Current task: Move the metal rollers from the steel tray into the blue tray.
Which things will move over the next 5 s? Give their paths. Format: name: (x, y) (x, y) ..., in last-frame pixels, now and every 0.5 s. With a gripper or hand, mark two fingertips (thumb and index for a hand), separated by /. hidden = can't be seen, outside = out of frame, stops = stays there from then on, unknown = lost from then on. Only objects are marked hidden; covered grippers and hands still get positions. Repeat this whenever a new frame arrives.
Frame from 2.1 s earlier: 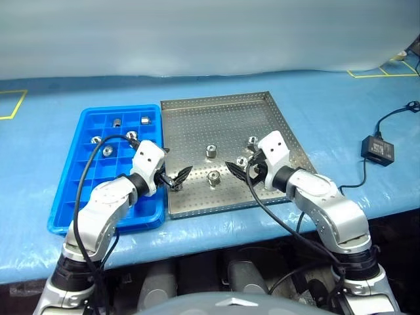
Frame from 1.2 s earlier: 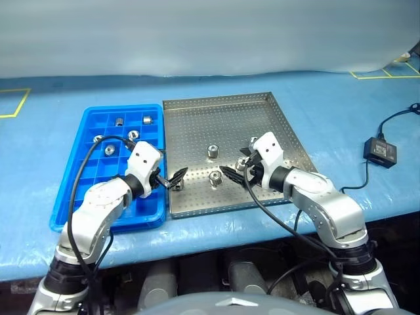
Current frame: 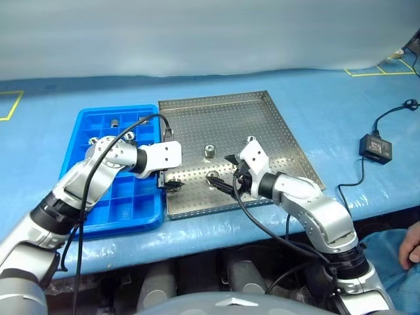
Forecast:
metal roller: (174, 185) (170, 186) (166, 187) (166, 174) (144, 155) (107, 149) (100, 158) hidden (80, 173) (73, 178) (71, 179)
metal roller: (213, 178) (209, 178) (206, 178) (206, 178) (211, 178) (219, 178) (222, 178) (220, 178) (211, 177) (206, 176) (194, 171)
metal roller: (210, 152) (205, 151) (202, 151) (202, 151) (207, 151) (217, 152) (221, 152) (219, 152) hidden hidden hidden
metal roller: (251, 142) (246, 141) (242, 140) (242, 140) (248, 141) (258, 144) (262, 146) (260, 145) (248, 141) (241, 140) (239, 140)
left gripper: (175, 180)/(184, 184) (168, 181)/(176, 189) (166, 182)/(173, 188) (171, 168)/(178, 174) (151, 147)/(158, 153) (106, 140)/(117, 141) (96, 149)/(109, 148) (151, 139)/(170, 147) (203, 157)/(215, 171) (208, 167)/(217, 179) (198, 166)/(205, 176)
right gripper: (206, 177)/(224, 157) (206, 174)/(224, 155) (207, 171)/(226, 152) (203, 173)/(221, 153) (195, 182)/(211, 159) (190, 182)/(205, 158) (191, 177)/(206, 155) (205, 176)/(223, 155) (219, 182)/(238, 162) (219, 185)/(239, 166) (214, 185)/(233, 166)
human hand: (413, 259)/(406, 268) (411, 254)/(402, 262) (408, 248)/(396, 255) (418, 253)/(411, 262) outside outside (365, 228)/(367, 219) (363, 227)/(362, 216) (352, 216)/(350, 204) (343, 210)/(344, 198) (342, 209)/(343, 197)

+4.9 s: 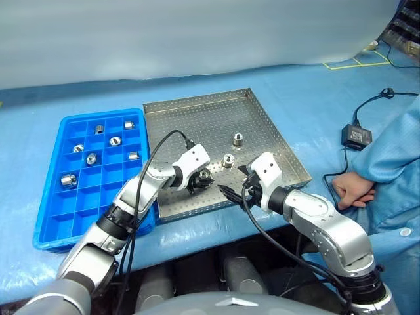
metal roller: (69, 180) (78, 174) (104, 159) (106, 158) hidden (81, 172) (76, 175) (73, 177) hidden hidden hidden
metal roller: (204, 175) (156, 156) (75, 192) (83, 199) hidden (73, 217) (68, 222) (66, 224) hidden hidden hidden
metal roller: hidden (205, 152) hidden hidden hidden (209, 151) (205, 151) (202, 151) (167, 155) (124, 162) (111, 178)
metal roller: (228, 161) (236, 161) (257, 167) (258, 167) (251, 165) (238, 163) (234, 162) (232, 161) hidden hidden hidden
metal roller: (238, 139) (246, 141) (270, 148) (270, 148) (264, 146) (250, 142) (245, 141) (242, 140) (248, 141) (255, 143) (263, 146)
left gripper: (207, 170)/(214, 180) (159, 152)/(170, 160) (72, 186)/(89, 191) (90, 176)/(115, 181) (136, 153)/(165, 162) (196, 144)/(210, 158) (202, 145)/(212, 156) (202, 146)/(209, 155) (166, 151)/(175, 160) (121, 158)/(135, 167) (105, 167)/(125, 176)
right gripper: (217, 186)/(238, 167) (199, 184)/(215, 161) (185, 184)/(199, 160) (184, 179)/(199, 156) (194, 173)/(211, 153) (208, 170)/(229, 153) (209, 170)/(230, 153) (208, 171)/(229, 153) (202, 174)/(221, 154) (193, 178)/(209, 155) (189, 179)/(206, 155)
human hand: (340, 207)/(341, 196) (351, 213)/(350, 201) (369, 239)/(374, 226) (370, 239)/(374, 227) (364, 233)/(366, 220) (354, 220)/(354, 208) (348, 214)/(348, 202) (345, 212)/(345, 199) (350, 217)/(350, 205) (356, 223)/(357, 211) (363, 231)/(365, 219)

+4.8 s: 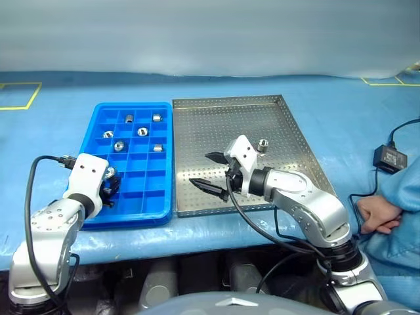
metal roller: hidden hidden (88, 168) (85, 170) (83, 171) (83, 171) (95, 164) (107, 158) (112, 155) (101, 160) (83, 170)
metal roller: hidden hidden (79, 215) (76, 217) (75, 217) (75, 217) hidden hidden hidden hidden (72, 220)
metal roller: (109, 173) (115, 184) (111, 186) (105, 188) (157, 170) (190, 173) hidden hidden (211, 173) (203, 173) (190, 174)
metal roller: hidden hidden (245, 163) (242, 162) (241, 161) (236, 158) (180, 157) (153, 155) (150, 158) hidden (123, 171)
metal roller: hidden hidden (272, 186) hidden hidden hidden (287, 190) (293, 193) (298, 196) hidden hidden
metal roller: (262, 146) (263, 146) hidden (250, 142) (251, 142) (251, 142) (263, 146) (274, 150) (279, 152) (270, 148) (253, 143)
left gripper: (106, 169)/(121, 177) (103, 165)/(131, 174) (164, 158)/(188, 175) (191, 159)/(212, 178) (191, 162)/(212, 182) (184, 165)/(205, 184) (122, 167)/(153, 176) (95, 174)/(132, 178) (108, 171)/(144, 176) (161, 148)/(189, 161) (184, 158)/(200, 169)
right gripper: (189, 179)/(205, 155) (190, 178)/(207, 155) (218, 163)/(236, 148) (230, 162)/(246, 150) (232, 164)/(242, 150) (228, 162)/(236, 148) (171, 163)/(181, 149) (146, 161)/(157, 147) (141, 148)/(156, 132) (185, 143)/(203, 126) (204, 161)/(222, 145)
human hand: (363, 232)/(365, 219) (364, 231)/(366, 219) (196, 162)/(191, 158) (113, 168)/(105, 167) (157, 168)/(149, 167) (250, 110)/(249, 105) (341, 200)/(343, 189) (384, 244)/(387, 230) (389, 250)/(393, 236) (380, 240)/(383, 226) (365, 222)/(365, 208)

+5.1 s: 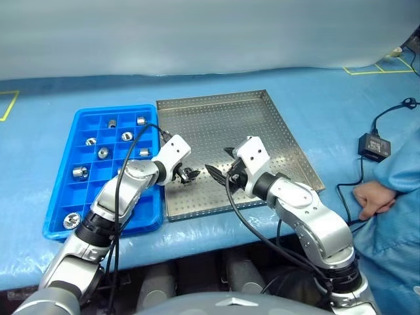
metal roller: (80, 173) (78, 174) (78, 174) hidden hidden (97, 162) (80, 172) (66, 182) (72, 178) (78, 174) (78, 174)
metal roller: (72, 220) (71, 222) (70, 222) hidden hidden hidden (69, 223) (61, 231) (65, 227) (70, 222) (70, 222)
metal roller: (188, 174) (185, 174) (180, 166) (134, 166) (117, 176) (116, 180) (103, 192) (92, 201) (96, 198) (101, 194) (101, 194)
metal roller: (123, 171) (121, 172) hidden (131, 167) (138, 165) hidden (119, 173) (112, 177) (116, 175) (121, 173) (121, 173)
metal roller: hidden hidden hidden (279, 184) hidden hidden (271, 182) (266, 177) (264, 177) stops
metal roller: (249, 142) (248, 141) (249, 142) (256, 143) (265, 146) (265, 146) (250, 142) (238, 139) (242, 140) (247, 142) (247, 142)
left gripper: (186, 162)/(200, 172) (188, 168)/(199, 172) (186, 156)/(196, 163) (135, 159)/(148, 163) (114, 169)/(129, 171) (151, 152)/(173, 161) (201, 158)/(219, 173) (214, 163)/(230, 180) (201, 159)/(219, 174) (194, 156)/(213, 171) (194, 155)/(213, 169)
right gripper: (205, 165)/(223, 149) (206, 167)/(225, 152) (205, 176)/(222, 159) (187, 187)/(201, 166) (183, 191)/(194, 168) (205, 179)/(220, 161) (245, 178)/(261, 165) (253, 179)/(269, 165) (246, 175)/(261, 161) (252, 172)/(264, 158) (253, 175)/(261, 154)
human hand: (362, 218)/(362, 204) (361, 216)/(360, 202) (361, 216)/(361, 202) (367, 223)/(368, 209) (375, 233)/(377, 219) (376, 233)/(377, 219) (363, 212)/(360, 200) (350, 203)/(348, 192) (355, 208)/(352, 195) (360, 215)/(358, 201) (360, 214)/(358, 200)

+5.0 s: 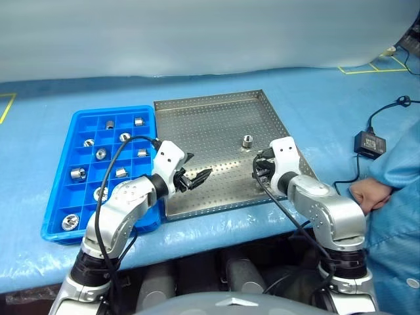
metal roller: (78, 174) (78, 174) (79, 173) (79, 173) (91, 166) (105, 159) (113, 154) hidden (91, 165) (86, 168) (86, 168)
metal roller: (70, 222) (70, 222) (71, 221) (72, 220) (81, 212) (94, 202) (101, 197) hidden (80, 211) (76, 215) (77, 215)
metal roller: (101, 194) (101, 194) (102, 193) (102, 193) (112, 187) (124, 181) (131, 177) hidden (112, 185) (108, 187) (108, 187)
metal roller: (121, 173) (121, 173) (122, 172) (123, 172) (132, 168) (144, 163) (152, 159) (153, 159) (132, 167) (129, 169) (129, 169)
metal roller: (264, 180) (263, 181) (264, 183) (264, 180) (219, 178) (163, 177) (140, 186) (142, 198) hidden hidden hidden
metal roller: (247, 142) (247, 142) (248, 142) (249, 142) (259, 145) (272, 150) (280, 153) (282, 154) (259, 146) hidden hidden
left gripper: (194, 155)/(213, 169) (195, 155)/(213, 169) (194, 156)/(213, 170) (193, 156)/(211, 170) (155, 164)/(178, 174) (107, 173)/(137, 181) (101, 174)/(132, 180) (132, 162)/(161, 169) (199, 146)/(219, 159) (209, 146)/(228, 161) (206, 148)/(225, 163)
right gripper: (253, 175)/(261, 154) (253, 174)/(262, 160) (256, 183)/(265, 168) (256, 184)/(265, 167) (211, 183)/(221, 167) (154, 182)/(166, 167) (143, 180)/(156, 164) (176, 159)/(195, 142) (245, 146)/(257, 133) (246, 133)/(259, 122) (245, 134)/(258, 123)
human hand: (360, 214)/(358, 200) (361, 212)/(357, 198) (361, 212)/(358, 199) (362, 213)/(358, 199) (371, 226)/(370, 212) (383, 242)/(384, 228) (389, 252)/(393, 238) (391, 255)/(395, 241) (383, 219)/(377, 208) (262, 120)/(252, 116) (251, 128)/(239, 125)

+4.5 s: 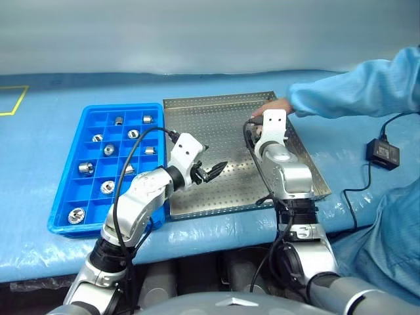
metal roller: (86, 168) (86, 168) (87, 168) (88, 168) (88, 167) (89, 167) (98, 161) (108, 156) (111, 155) (105, 158) (99, 161)
metal roller: (76, 215) (77, 215) (77, 215) (78, 215) (79, 214) (79, 214) hidden hidden (98, 198) hidden hidden
metal roller: (108, 187) (108, 187) (109, 187) (109, 187) (110, 186) (110, 186) (118, 181) (126, 177) hidden hidden hidden
metal roller: (129, 169) (129, 169) (129, 169) (130, 169) (130, 169) (130, 168) (139, 165) (147, 162) (150, 161) hidden hidden
metal roller: hidden hidden hidden (229, 162) (230, 165) (231, 163) (188, 160) (165, 168) hidden (161, 177) hidden
left gripper: (209, 146)/(228, 161) (206, 148)/(225, 163) (204, 150)/(223, 164) (187, 147)/(207, 161) (174, 147)/(194, 159) (167, 150)/(189, 162) (134, 167)/(160, 176) (119, 174)/(148, 182) (138, 165)/(165, 174) (155, 151)/(180, 160) (155, 153)/(180, 162)
right gripper: (246, 133)/(259, 122) (245, 134)/(258, 123) (244, 134)/(257, 124) (241, 139)/(254, 128) (226, 155)/(240, 141) (224, 163)/(235, 149) (180, 166)/(192, 152) (153, 173)/(167, 159) (174, 168)/(188, 153) (204, 164)/(219, 147) (211, 165)/(227, 148)
human hand: (262, 120)/(252, 116) (251, 128)/(239, 125) (240, 137)/(226, 135) (267, 116)/(257, 117) (364, 182)/(359, 188) (384, 202)/(379, 210) (393, 214)/(388, 221) (401, 227)/(398, 233) (405, 232)/(402, 238) (401, 227)/(397, 234) outside

